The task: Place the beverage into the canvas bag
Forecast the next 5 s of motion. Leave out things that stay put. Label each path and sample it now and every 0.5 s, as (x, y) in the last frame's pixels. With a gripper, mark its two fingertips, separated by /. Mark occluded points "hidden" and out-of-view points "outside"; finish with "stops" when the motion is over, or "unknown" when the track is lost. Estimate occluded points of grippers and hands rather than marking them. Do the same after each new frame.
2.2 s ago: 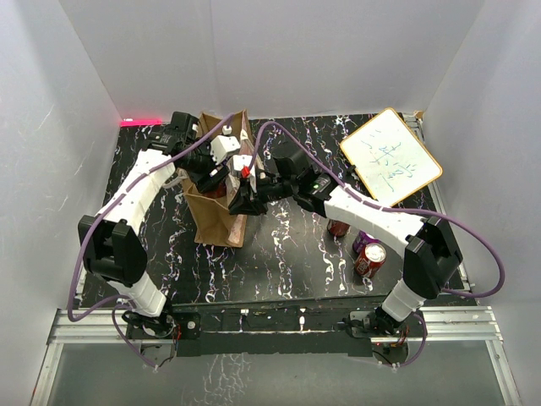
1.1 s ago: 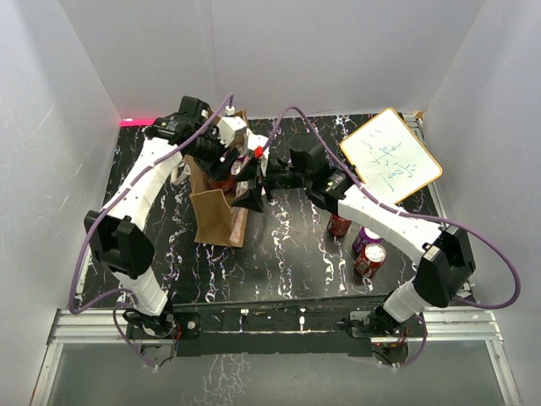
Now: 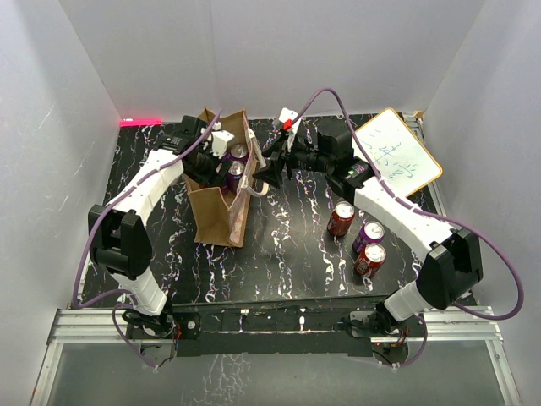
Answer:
left gripper: (210, 193)/(226, 184) (210, 193)/(226, 184) (210, 193)/(226, 184) (210, 193)/(226, 183) (210, 192)/(226, 182) (212, 176)/(229, 162) (223, 156)/(241, 140) (254, 166)/(272, 149) (253, 164)/(272, 147) (240, 172)/(258, 152) (236, 184)/(250, 170)
right gripper: (253, 176)/(262, 155) (254, 170)/(264, 150) (255, 164)/(267, 146) (258, 163)/(269, 144) (261, 162)/(271, 143) (286, 165)/(291, 148) (336, 179)/(328, 166) (355, 213)/(343, 197) (350, 224)/(335, 209) (345, 228)/(330, 211) (344, 226)/(330, 211)

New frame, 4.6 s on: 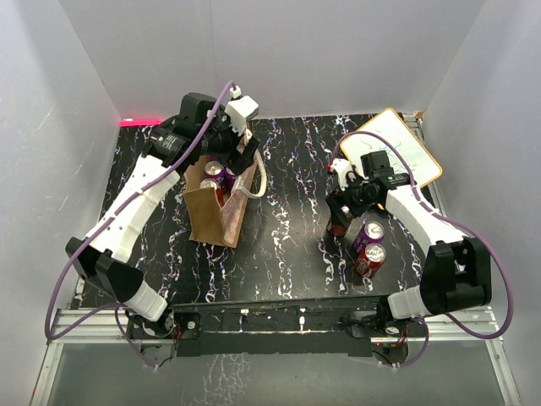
brown canvas bag: (218, 180) (218, 180) (218, 180) (229, 184) (239, 189) (246, 192) (253, 195) stops
red soda can: (212, 193) (212, 193) (212, 193) (220, 193) (228, 193) (235, 203) (242, 213) stops
red soda can: (341, 219) (339, 219) (337, 219) (337, 219) (336, 218) (334, 182) (330, 143) (297, 163) (262, 184) (265, 198) (265, 205)
left gripper: (237, 175)/(254, 155) (236, 186)/(249, 174) (235, 195)/(245, 190) (252, 196)/(262, 192) (268, 197)/(278, 193) (274, 196)/(290, 186) (280, 195)/(303, 179) (243, 180)/(260, 165) (206, 166)/(215, 150) (200, 164)/(210, 146) (196, 163)/(205, 146)
right gripper: (345, 228)/(330, 211) (344, 226)/(330, 211) (343, 224)/(330, 211) (343, 223)/(329, 210) (342, 222)/(329, 209) (341, 190)/(330, 175) (340, 155)/(330, 138) (305, 169)/(291, 155) (269, 185)/(251, 173) (270, 198)/(252, 186) (270, 208)/(252, 195)

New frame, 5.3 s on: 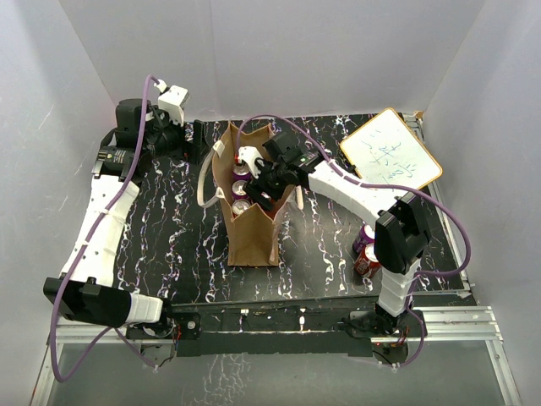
left gripper: (195, 163)/(205, 145) (195, 163)/(205, 145) (195, 163)/(205, 145) (194, 162)/(204, 145) (193, 162)/(202, 144) (191, 162)/(201, 144) (187, 159)/(197, 142) (183, 156)/(193, 140) stops
right gripper: (270, 210)/(251, 196) (269, 211)/(251, 197) (270, 212)/(251, 200) (270, 212)/(250, 200) (269, 212)/(247, 199) (265, 208)/(242, 196) (277, 192)/(257, 176) (306, 168)/(294, 147) (354, 181)/(340, 161) (366, 235)/(348, 213) (364, 241)/(347, 220)

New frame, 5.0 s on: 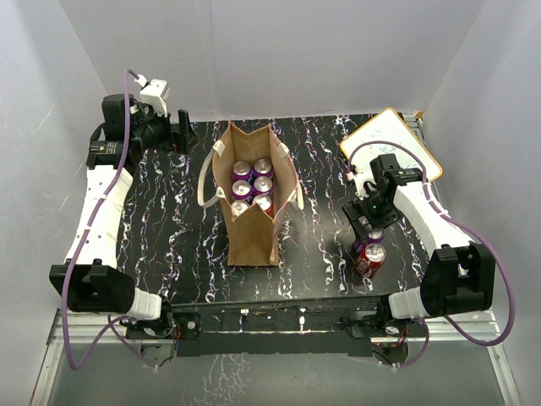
purple soda can: (369, 239) (368, 237) (363, 209) (347, 150) (313, 165) (278, 180) (254, 191) hidden hidden hidden hidden
left gripper: (184, 155)/(195, 139) (185, 155)/(196, 139) (185, 156)/(196, 139) (185, 158)/(196, 141) (185, 163)/(196, 146) (184, 168)/(197, 151) (184, 172)/(197, 155) (183, 173)/(196, 156) (183, 174)/(195, 158) (182, 177)/(195, 161) (181, 179)/(193, 162)
right gripper: (364, 241)/(347, 220) (368, 241)/(353, 224) (365, 213)/(352, 198) (356, 160)/(346, 143) (322, 174)/(311, 157) (288, 188)/(276, 170) (264, 200)/(250, 182) (259, 210)/(243, 195) (254, 220)/(236, 207) (247, 225)/(228, 214) (249, 228)/(230, 217)

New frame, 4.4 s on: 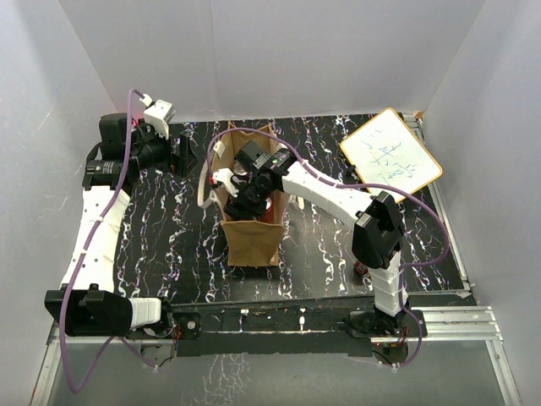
left gripper: (183, 177)/(195, 161) (181, 178)/(194, 162) (179, 180)/(192, 163) (178, 182)/(191, 165) (178, 182)/(191, 165) (175, 176)/(186, 159) (173, 169)/(182, 153) (176, 169)/(185, 152) (178, 168)/(187, 151) stops
right gripper: (247, 224)/(228, 213) (248, 227)/(230, 216) (250, 230)/(232, 219) (250, 231)/(231, 220) (247, 222)/(225, 210) (266, 195)/(245, 177) (319, 199)/(299, 177) (356, 230)/(333, 207) (369, 258)/(346, 238) (372, 267)/(353, 252) (371, 266)/(354, 251)

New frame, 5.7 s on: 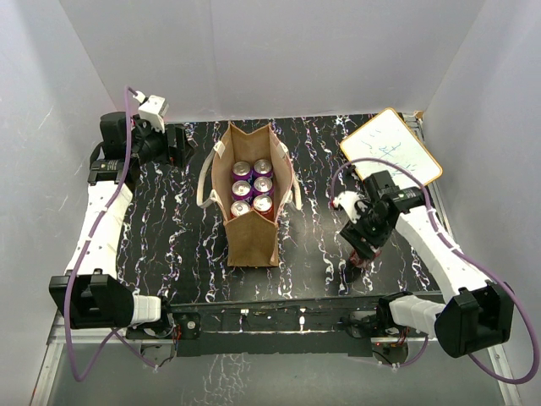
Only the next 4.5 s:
red soda can: (365, 252) (331, 172) (276, 167) (257, 189) (256, 200) hidden hidden hidden hidden hidden
left gripper: (182, 167)/(193, 150) (182, 167)/(193, 150) (182, 167)/(194, 150) (180, 170)/(192, 152) (179, 173)/(191, 156) (180, 176)/(192, 158) stops
right gripper: (369, 258)/(351, 243) (341, 184)/(326, 163) (289, 179)/(273, 157) (269, 197)/(250, 179) (269, 210)/(248, 194) (274, 224)/(249, 210) (273, 225)/(250, 213) stops

